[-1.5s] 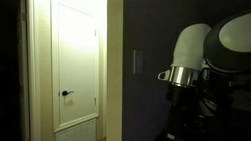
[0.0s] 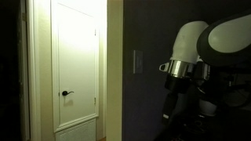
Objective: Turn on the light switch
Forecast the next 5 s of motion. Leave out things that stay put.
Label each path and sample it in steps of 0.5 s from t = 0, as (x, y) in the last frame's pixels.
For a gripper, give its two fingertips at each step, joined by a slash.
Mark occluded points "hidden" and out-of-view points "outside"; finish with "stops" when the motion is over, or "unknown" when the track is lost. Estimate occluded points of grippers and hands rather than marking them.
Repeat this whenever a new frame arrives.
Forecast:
black robot gripper: (165, 123)/(166, 121) (155, 102)/(156, 101) (150, 86)/(151, 86) (148, 74)/(149, 73) (145, 66)/(146, 65) (142, 62)/(143, 61) (140, 61)/(142, 61) (141, 70)/(142, 69) (149, 87)/(150, 87) (162, 106)/(163, 105) (169, 116)/(170, 115)

